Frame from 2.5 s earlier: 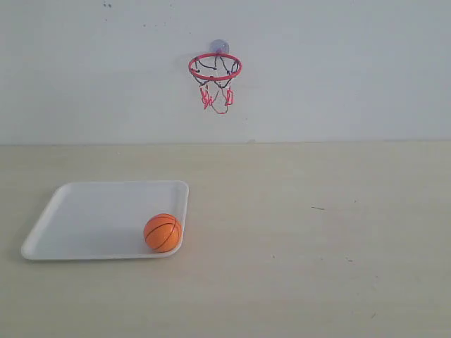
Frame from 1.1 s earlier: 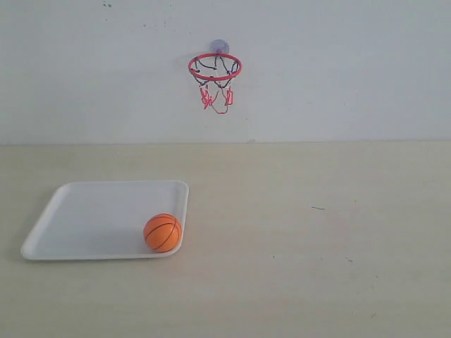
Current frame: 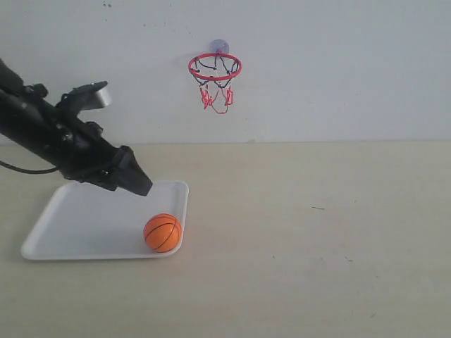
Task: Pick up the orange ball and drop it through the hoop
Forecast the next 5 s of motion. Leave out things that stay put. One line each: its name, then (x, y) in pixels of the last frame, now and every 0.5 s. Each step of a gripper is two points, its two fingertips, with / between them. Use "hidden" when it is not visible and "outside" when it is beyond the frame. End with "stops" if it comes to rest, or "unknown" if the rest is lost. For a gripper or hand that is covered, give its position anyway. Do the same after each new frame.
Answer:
small orange basketball: (163, 233) (163, 233) (163, 233) (163, 229) (167, 140) (168, 54) (186, 39) (203, 40) (205, 37) (202, 38) (222, 84)
robot's left gripper: (117, 185)/(147, 189) (140, 205)/(169, 219) (141, 220)/(176, 238) (152, 228)/(175, 242) (158, 160)/(182, 166) (163, 47)/(184, 45) (180, 42)/(198, 36) (203, 45)/(222, 39) (201, 40)/(221, 36) (195, 38)/(217, 34) (193, 35)/(217, 32)

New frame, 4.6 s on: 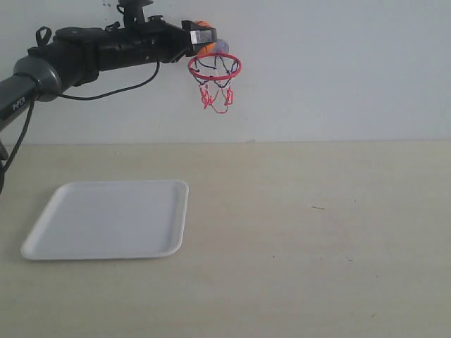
small orange basketball: (201, 38) (228, 96) (284, 127) (333, 156) (388, 175) (435, 188) (445, 191) (434, 188) (420, 178) stops
robot's left gripper: (194, 38)/(217, 34) (191, 35)/(217, 31) (187, 52)/(193, 50) (166, 76)/(167, 75) (153, 111)/(154, 110) (125, 279)/(126, 278) (111, 323)/(112, 323) (95, 308)/(95, 309) (2, 285)/(2, 290) outside outside

